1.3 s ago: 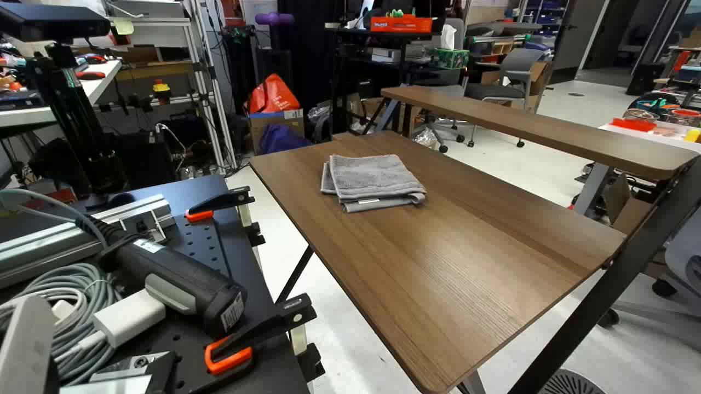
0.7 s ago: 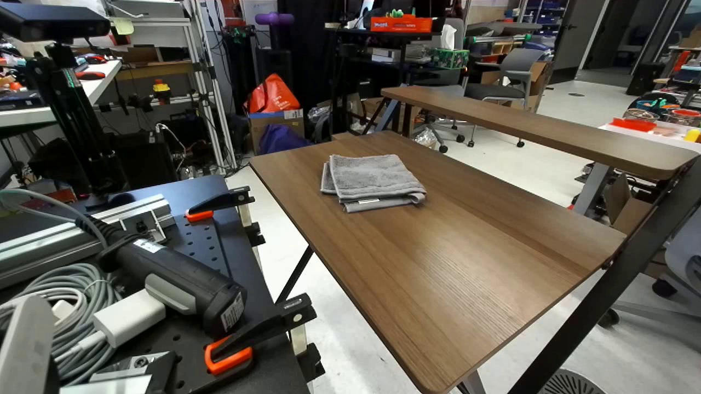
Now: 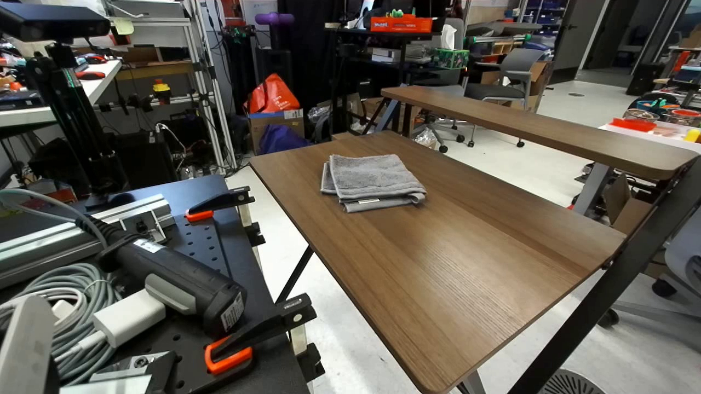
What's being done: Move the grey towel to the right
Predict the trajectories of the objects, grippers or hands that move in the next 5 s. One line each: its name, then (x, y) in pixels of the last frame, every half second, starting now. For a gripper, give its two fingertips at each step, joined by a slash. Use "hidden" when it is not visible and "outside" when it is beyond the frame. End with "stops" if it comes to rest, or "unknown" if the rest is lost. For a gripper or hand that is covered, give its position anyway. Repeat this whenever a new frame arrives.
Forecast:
grey towel: (372, 182) (372, 182) (372, 182) (372, 182) (374, 182) (380, 186) (408, 202) (436, 219) (464, 239) (479, 253) (479, 253)
robot gripper: outside outside outside (357, 144)/(357, 142) (363, 165)/(363, 163) (373, 185)/(373, 183) (400, 202)/(399, 199) (427, 219)/(426, 216) (455, 237)/(452, 233) (469, 233)/(466, 229) (468, 212)/(466, 209)

